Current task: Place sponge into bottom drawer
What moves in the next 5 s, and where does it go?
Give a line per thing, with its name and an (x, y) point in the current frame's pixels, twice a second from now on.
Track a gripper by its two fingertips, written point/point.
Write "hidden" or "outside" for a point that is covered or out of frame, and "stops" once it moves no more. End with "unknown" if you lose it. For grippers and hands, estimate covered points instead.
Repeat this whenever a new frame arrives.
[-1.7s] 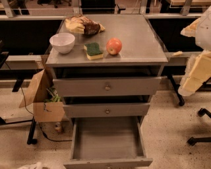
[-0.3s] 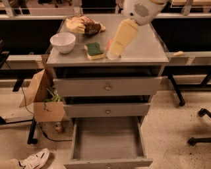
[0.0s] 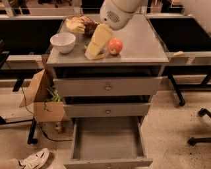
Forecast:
green and yellow sponge: (94, 51) (94, 51) (94, 51) (94, 51) (94, 51) (94, 51) (94, 51) (94, 51) (94, 51) (95, 49) (98, 45)
robot gripper with yellow fingers: (89, 56)/(106, 26) (83, 55)/(100, 28) (76, 54)/(93, 29) (76, 52)/(93, 30) (75, 50)/(93, 31) (74, 50)/(93, 32) (75, 52)/(94, 35) (80, 54)/(98, 38) (83, 56)/(100, 42) (85, 53)/(97, 45) (88, 48)/(99, 40)

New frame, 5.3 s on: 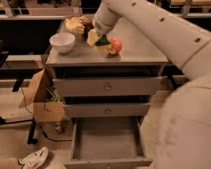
green and yellow sponge: (100, 41) (106, 46) (107, 66) (104, 86) (97, 96) (100, 104) (105, 122) (100, 136) (92, 138) (93, 138) (95, 138)
robot gripper with yellow fingers: (90, 44)/(101, 37) (95, 49)/(106, 41) (97, 69)/(106, 61) (95, 87)/(103, 80) (89, 95)/(96, 90) (93, 102)/(99, 98) (99, 119)/(105, 116) (94, 131)/(100, 129) (85, 133)/(91, 132) (86, 133)/(92, 132) (88, 133)/(94, 131)

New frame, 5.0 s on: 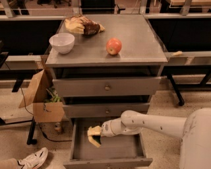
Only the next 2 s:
robot gripper with yellow fingers: (88, 133)/(94, 131) (90, 132)/(95, 130) (91, 131)/(96, 130) (92, 131)/(97, 130) (93, 131)/(98, 130)

